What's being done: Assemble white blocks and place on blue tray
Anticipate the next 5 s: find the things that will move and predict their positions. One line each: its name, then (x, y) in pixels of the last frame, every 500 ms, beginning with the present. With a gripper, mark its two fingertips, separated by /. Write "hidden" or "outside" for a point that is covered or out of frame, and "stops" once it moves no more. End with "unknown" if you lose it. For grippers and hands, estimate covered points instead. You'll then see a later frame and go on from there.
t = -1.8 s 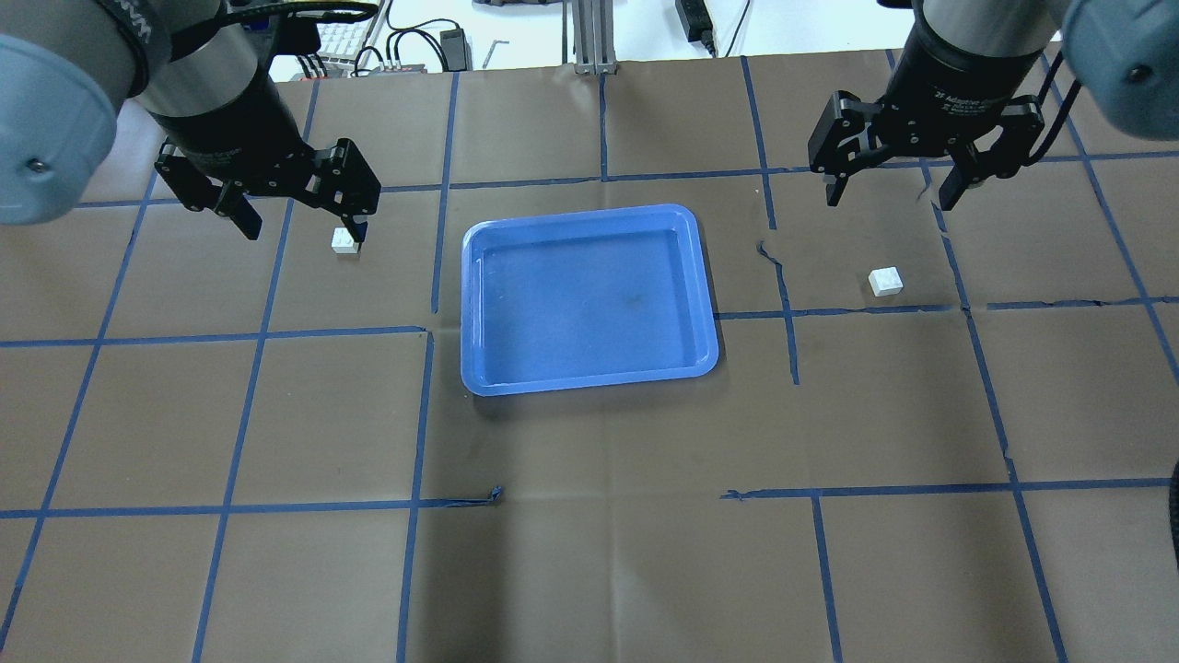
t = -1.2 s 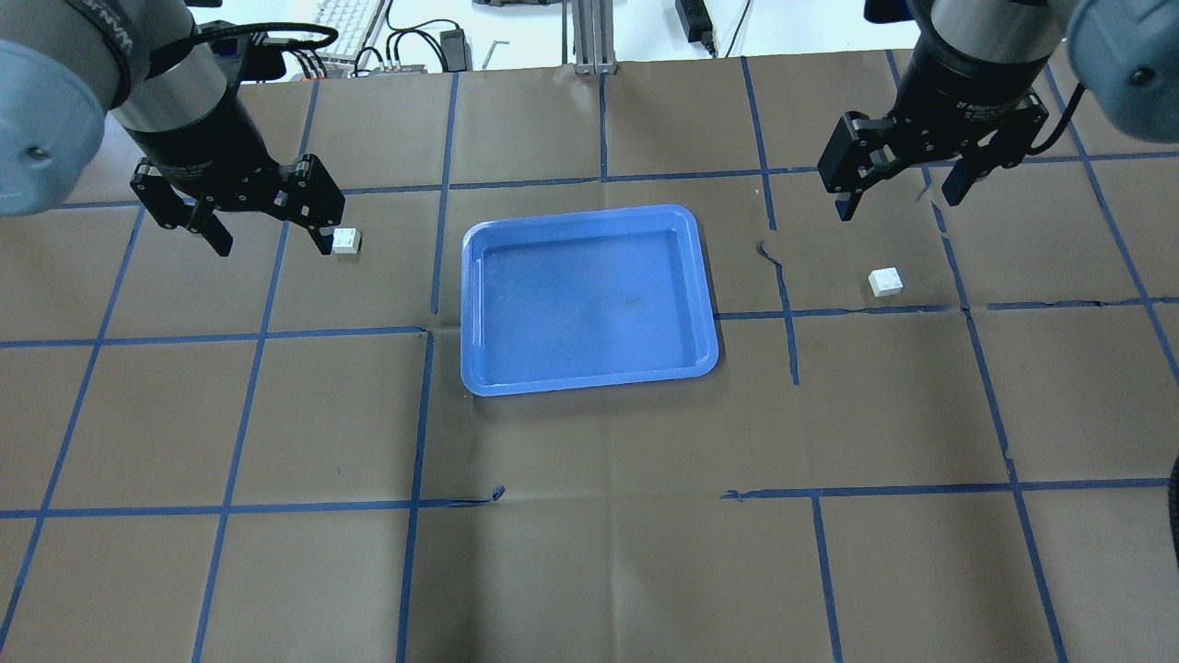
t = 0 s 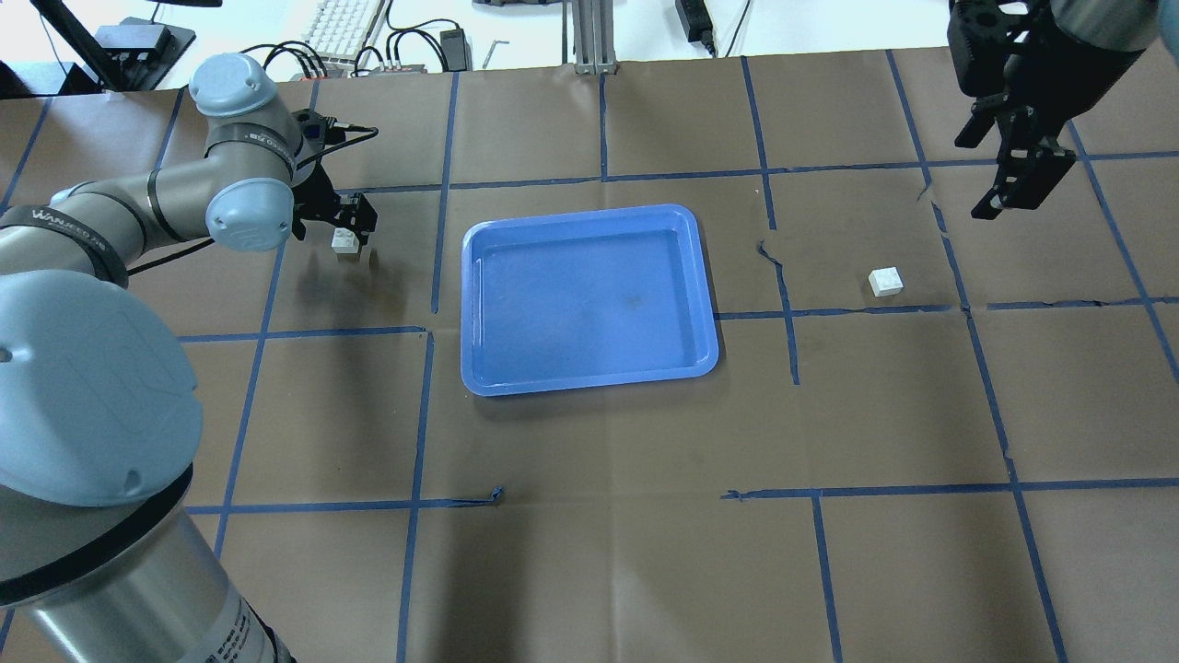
white block: (345, 241) (368, 230) (391, 219) (461, 232) hidden hidden hidden hidden (566, 306) stops
white block: (884, 282) (884, 282) (884, 282) (884, 282) (884, 282) (884, 282) (882, 277) (862, 244) (820, 221) (714, 240) (623, 261)
robot's left gripper: (310, 239)/(366, 242) (331, 241)/(358, 244) (360, 221)/(380, 230) (465, 224)/(478, 243) (547, 284)/(549, 307) (571, 299)/(571, 322) (573, 273)/(573, 326) (506, 239)/(517, 311) (383, 239)/(442, 303) (282, 234)/(375, 250) (257, 223)/(357, 217)
robot's right gripper: (979, 215)/(965, 150) (964, 225)/(937, 164) (923, 249)/(899, 194) (904, 272)/(879, 219) (904, 303)/(878, 251) (899, 303)/(878, 261) (893, 287)/(882, 264) (896, 256)/(888, 234) (823, 232)/(817, 210) (705, 247)/(701, 224) (619, 274)/(620, 251)

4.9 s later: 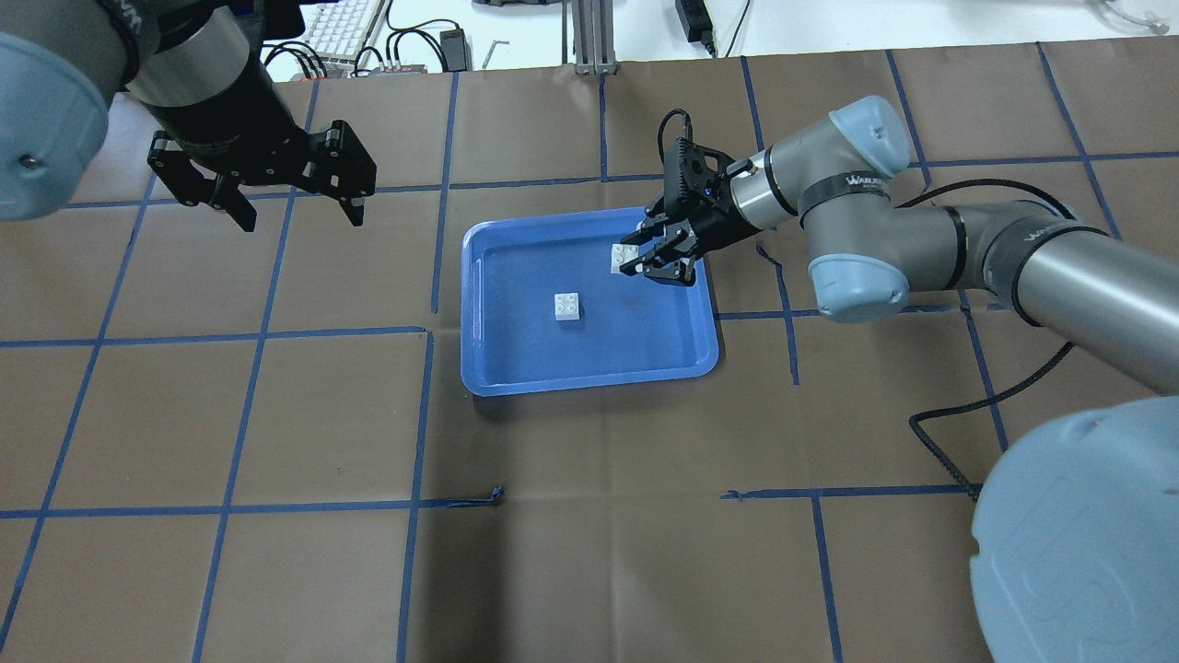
white block: (625, 258) (614, 279) (604, 300) (601, 297) (599, 295) (595, 295) (591, 296) (588, 299) stops
robot's right gripper: (627, 268)/(628, 245) (605, 297)/(606, 276) (603, 313)/(604, 291) (601, 309)/(603, 287) (598, 305)/(600, 285) (596, 304)/(598, 284) (589, 307)/(591, 286) stops

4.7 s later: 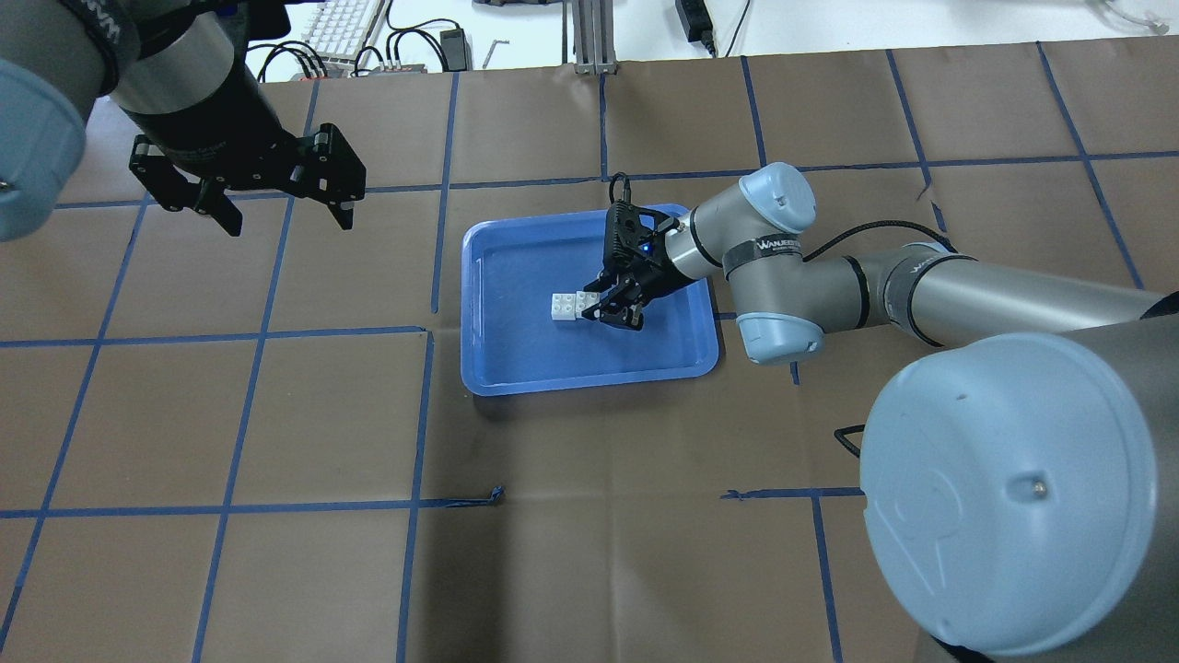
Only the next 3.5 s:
robot's right gripper: (587, 315)/(589, 294) (587, 316)/(589, 294) (586, 322)/(590, 289) (591, 318)/(599, 266) (629, 297)/(649, 247) (711, 253)/(749, 212) (785, 210)/(857, 188) (802, 197)/(902, 194)

